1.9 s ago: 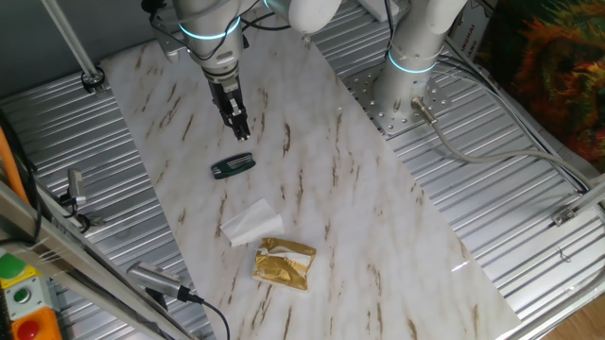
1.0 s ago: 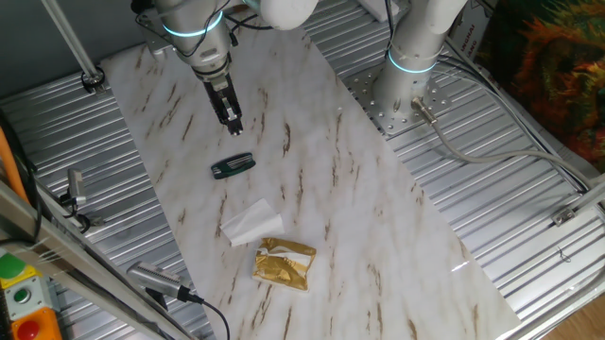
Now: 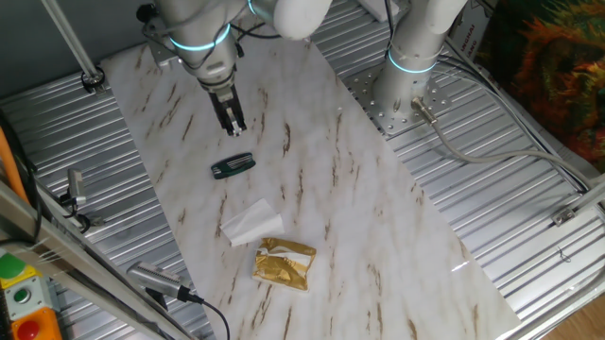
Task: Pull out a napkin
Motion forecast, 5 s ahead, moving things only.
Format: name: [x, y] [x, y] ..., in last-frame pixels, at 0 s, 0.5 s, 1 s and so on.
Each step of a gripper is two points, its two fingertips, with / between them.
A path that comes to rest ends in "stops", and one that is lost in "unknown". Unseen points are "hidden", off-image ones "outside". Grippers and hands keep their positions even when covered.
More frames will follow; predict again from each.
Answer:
gripper: [237, 135]/[237, 135] [238, 157]/[238, 157] [239, 176]/[239, 176] [241, 183]/[241, 183] [239, 186]/[239, 186] [236, 191]/[236, 191] [235, 198]/[235, 198] stops

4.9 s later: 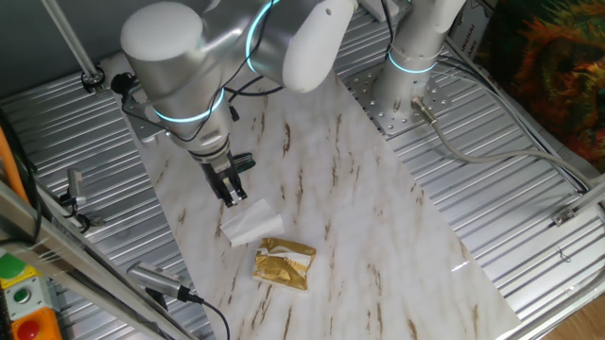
gripper: [234, 202]/[234, 202] [233, 202]/[233, 202] [234, 203]/[234, 203] [231, 214]/[231, 214] [237, 241]/[237, 241] [249, 240]/[249, 240] [262, 238]/[262, 238] [266, 245]/[266, 245] [267, 249]/[267, 249] [269, 253]/[267, 250] [274, 258]/[265, 245]

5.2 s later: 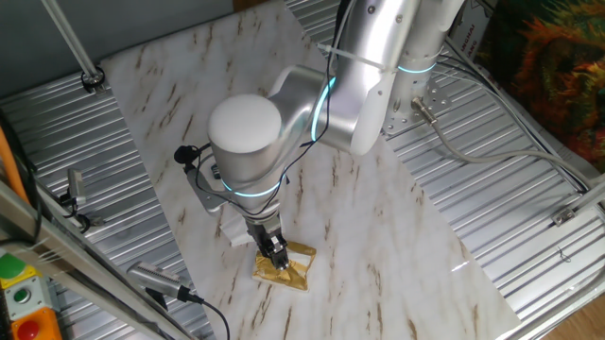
gripper: [276, 260]/[262, 240] [278, 264]/[259, 237] [278, 269]/[259, 240] [275, 270]/[262, 249] [272, 265]/[265, 254] [269, 260]/[269, 260] [269, 260]/[268, 259] [273, 267]/[264, 252] [277, 274]/[260, 241] stops

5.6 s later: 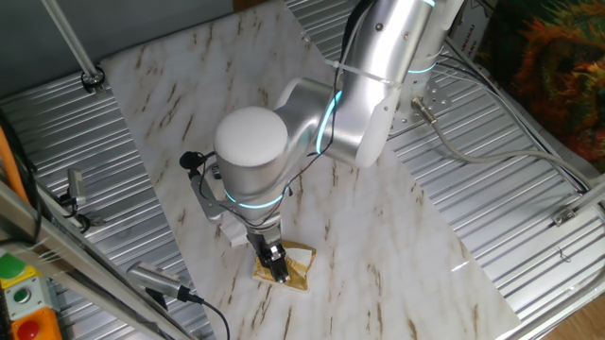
gold napkin pack: [284, 263] [284, 263] [284, 263] [284, 263] [284, 263] [284, 263] [283, 262] [282, 258] [281, 254] [277, 249] [271, 242]
white napkin: [287, 256] [287, 256] [287, 256] [287, 256] [287, 256] [287, 256] [287, 253] [285, 244] [284, 236] [280, 228] [275, 220]
gripper: [279, 275]/[258, 238] [279, 275]/[257, 238] [280, 275]/[259, 240] [279, 278]/[262, 249] [279, 269]/[264, 243] [274, 262]/[268, 251] [271, 248]/[271, 248] [271, 234]/[271, 234] [266, 219]/[266, 219] [267, 213]/[267, 213] [264, 203]/[264, 203]

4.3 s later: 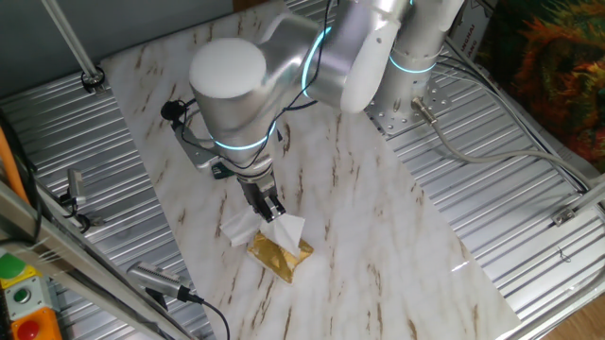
gold napkin pack: [280, 251] [274, 244] stops
white napkin: [283, 231] [277, 223] [279, 219] [274, 217] [263, 215] [254, 214] [249, 213] [248, 213] [248, 215] stops
gripper: [267, 214]/[267, 214] [264, 207]/[264, 207] [264, 203]/[264, 203] [259, 201]/[259, 201] [244, 201]/[244, 201] [230, 204]/[230, 204] stops

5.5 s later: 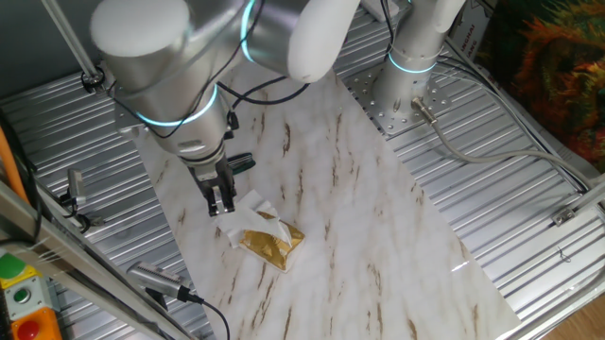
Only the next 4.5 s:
white napkin: [249, 222] [245, 204] [235, 189] [228, 181] [231, 186] [234, 190] [238, 192] stops
gripper: [229, 204]/[229, 204] [228, 191]/[228, 191] [218, 162]/[218, 162] [213, 170]/[213, 170] [219, 178]/[219, 178] [222, 184]/[222, 184] [223, 184]/[223, 183] [226, 190]/[220, 174] [223, 184]/[210, 151] [229, 143]/[212, 113]

